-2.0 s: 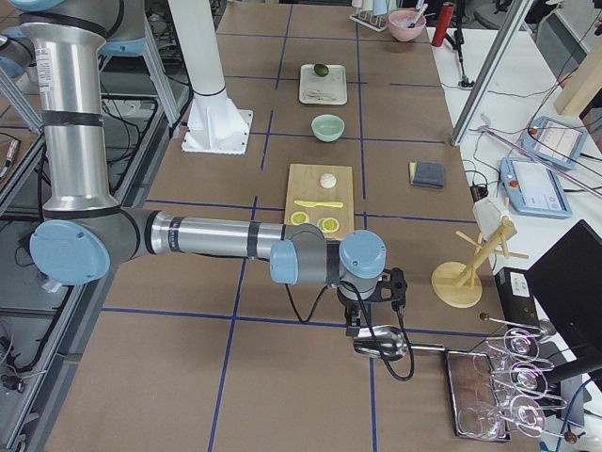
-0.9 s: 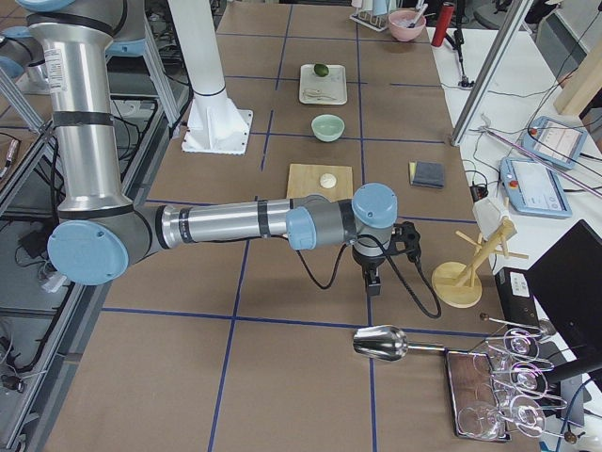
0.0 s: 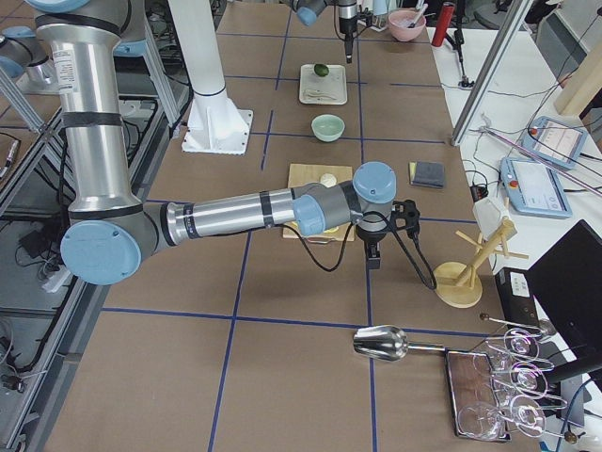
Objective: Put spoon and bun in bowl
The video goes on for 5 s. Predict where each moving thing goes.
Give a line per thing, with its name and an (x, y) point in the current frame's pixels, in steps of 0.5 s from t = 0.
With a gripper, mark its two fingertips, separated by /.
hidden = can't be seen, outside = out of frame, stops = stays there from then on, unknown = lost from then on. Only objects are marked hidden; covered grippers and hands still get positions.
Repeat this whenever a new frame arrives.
white spoon: (320, 95) (320, 95) (320, 95) (320, 95) (320, 95) (320, 95) (320, 91) (326, 85) (336, 78) (340, 80) (340, 83)
robot's left gripper: (348, 56)/(347, 64) (335, 76)/(334, 86) (330, 86)/(329, 96) (328, 89)/(327, 98) (326, 91)/(324, 99) (325, 92)/(324, 100) (325, 95)/(325, 97) (327, 83)/(326, 85) (338, 77)/(339, 78) (341, 80)/(342, 81) (341, 81)/(343, 82)
robot's right gripper: (368, 232)/(371, 262) (361, 197)/(361, 224) (352, 180)/(351, 206) (346, 174)/(345, 199) (342, 169)/(341, 192) (339, 165)/(338, 189) (338, 164)/(338, 188) (335, 162)/(335, 184) (324, 162)/(324, 181) (327, 162)/(327, 180) (327, 168)/(328, 185)

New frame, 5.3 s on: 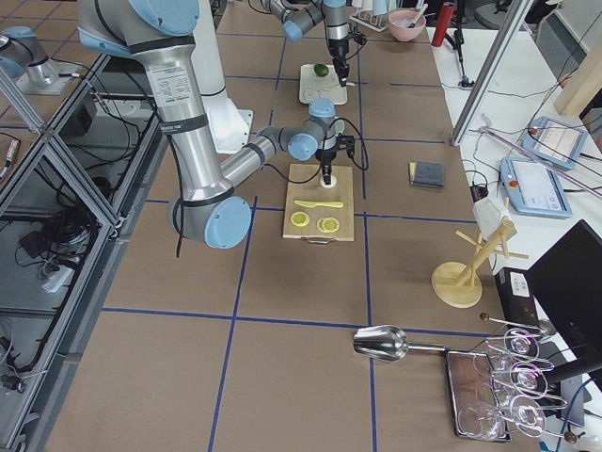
white bun: (327, 180) (333, 174) (337, 166) (340, 149) (337, 132) (333, 117) (331, 112) (328, 117) (325, 125) stops
white spoon: (340, 85) hidden hidden hidden hidden (336, 126) stops
robot's left gripper: (341, 86)/(342, 87) (342, 105)/(344, 106) (344, 111)/(346, 112) (343, 96)/(350, 100) (352, 68)/(355, 77) (366, 38)/(365, 49) (377, 6)/(374, 19) outside outside outside outside
robot's right gripper: (327, 174)/(327, 185) (331, 174)/(331, 178) (337, 167)/(337, 170) (340, 153)/(340, 155) (337, 128)/(337, 130) (332, 115)/(332, 117) (330, 108)/(331, 116) (329, 101)/(330, 118) (333, 99)/(335, 116) (342, 118)/(345, 135) (355, 148)/(360, 168)

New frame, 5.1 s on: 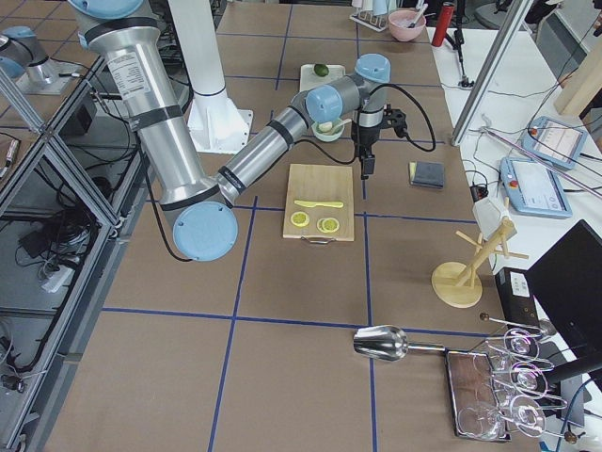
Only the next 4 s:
robot's right gripper: (357, 157)/(363, 178) (360, 198)/(369, 223) (348, 258)/(356, 291) (340, 290)/(348, 324) (345, 300)/(348, 335) (347, 297)/(348, 333) stops

